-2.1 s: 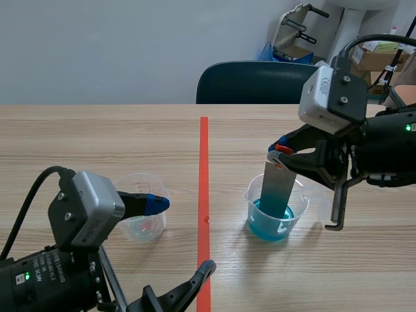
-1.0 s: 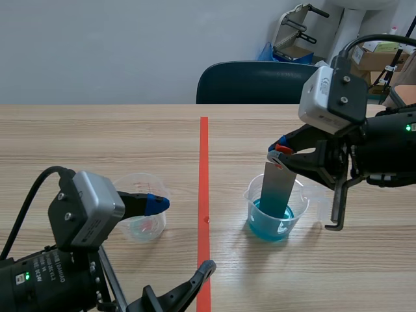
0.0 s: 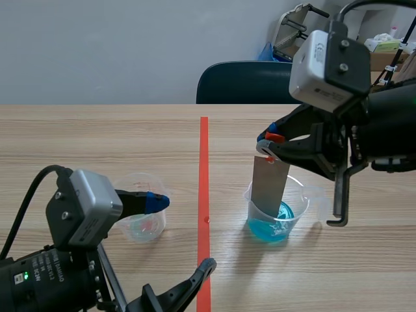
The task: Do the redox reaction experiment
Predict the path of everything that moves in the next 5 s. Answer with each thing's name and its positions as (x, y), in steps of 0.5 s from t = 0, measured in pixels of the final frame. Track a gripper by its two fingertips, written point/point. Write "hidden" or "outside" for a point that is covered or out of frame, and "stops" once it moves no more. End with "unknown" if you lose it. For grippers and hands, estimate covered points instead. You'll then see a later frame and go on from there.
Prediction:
metal plate with red tape tab: (270, 180) (275, 155) (284, 131) (288, 120) (291, 113) stops
robot's right gripper: (264, 143)/(264, 141) (269, 107)/(270, 106) (276, 64)/(277, 62) (288, 45)/(288, 43) stops

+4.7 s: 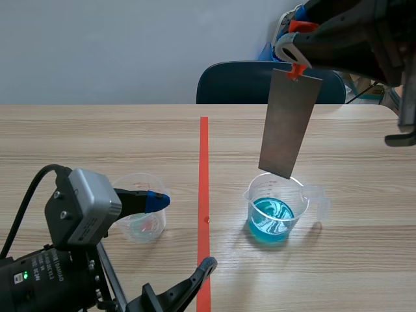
robot's left gripper: (160, 201)/(201, 249) (160, 201)/(201, 249) (160, 200)/(201, 248) (193, 212)/(194, 212) (219, 186)/(219, 186) (243, 163)/(243, 163) (245, 159)/(245, 159) (223, 181)/(223, 181) (156, 191)/(156, 191) (65, 236)/(65, 236) (3, 271)/(14, 283)

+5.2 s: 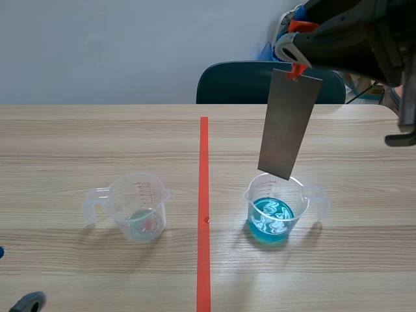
metal plate with red tape tab: (290, 112) (290, 112) (290, 112) (290, 112) (290, 112) (290, 112) (290, 112) (290, 112) (290, 112) (290, 112) (262, 104)
robot's left gripper: outside/(24, 287) outside/(20, 263) outside/(14, 255) stops
robot's right gripper: (287, 44)/(287, 42) (287, 44)/(287, 42) (287, 44)/(287, 42) (287, 44)/(287, 42) (287, 44)/(287, 42) (287, 44)/(287, 42) (287, 44)/(287, 42) (287, 44)/(287, 42) (287, 44)/(287, 42) (287, 44)/(287, 42) (263, 30)/(263, 28)

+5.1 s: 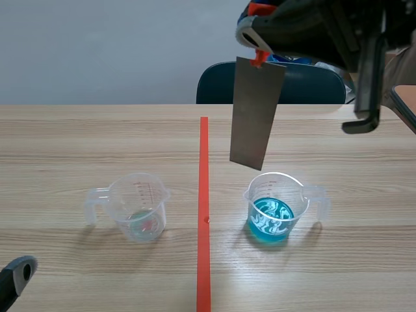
metal plate with red tape tab: (255, 101) (176, 100) (105, 106) (88, 103) stops
robot's right gripper: (249, 29)/(249, 26) (155, 23)/(156, 21) (62, 25)/(63, 23) (34, 20)/(34, 18) stops

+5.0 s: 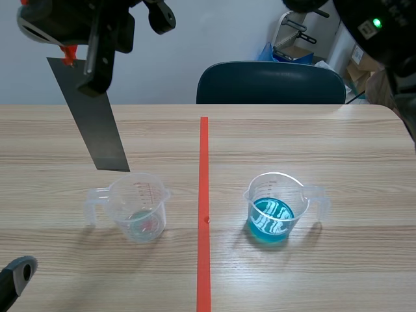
metal plate with red tape tab: (88, 103) (94, 107) (103, 135) (118, 140) (129, 156) (131, 175) (133, 179) (134, 180) (136, 176) (124, 202) (113, 219)
robot's right gripper: (34, 20)/(35, 18) (46, 28)/(46, 26) (60, 64)/(60, 62) (80, 86)/(81, 84) (99, 106)/(100, 104) (106, 128)/(107, 127) (110, 138)/(110, 137) (110, 138)/(110, 137) (93, 154)/(104, 125) (54, 230)/(67, 173) (40, 246)/(59, 175)

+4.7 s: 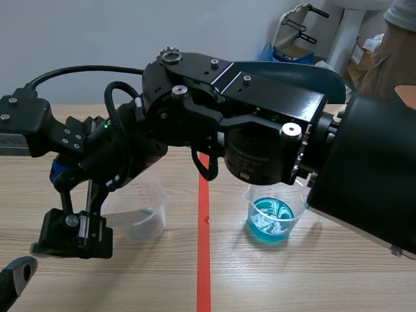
robot's left gripper: outside/(14, 254) outside/(14, 254) outside/(14, 254) outside/(14, 254) outside/(14, 254) outside/(14, 254) outside/(14, 254) outside/(14, 254) outside/(14, 254) outside/(14, 255) outside
robot's right gripper: (38, 243)/(56, 178) (40, 246)/(59, 175) (40, 246)/(59, 175) (39, 246)/(58, 174) (39, 246)/(58, 174) (39, 246)/(58, 174) (39, 246)/(58, 174) (39, 246)/(58, 174) (34, 245)/(54, 172) (66, 206)/(98, 144) (135, 126)/(183, 76)

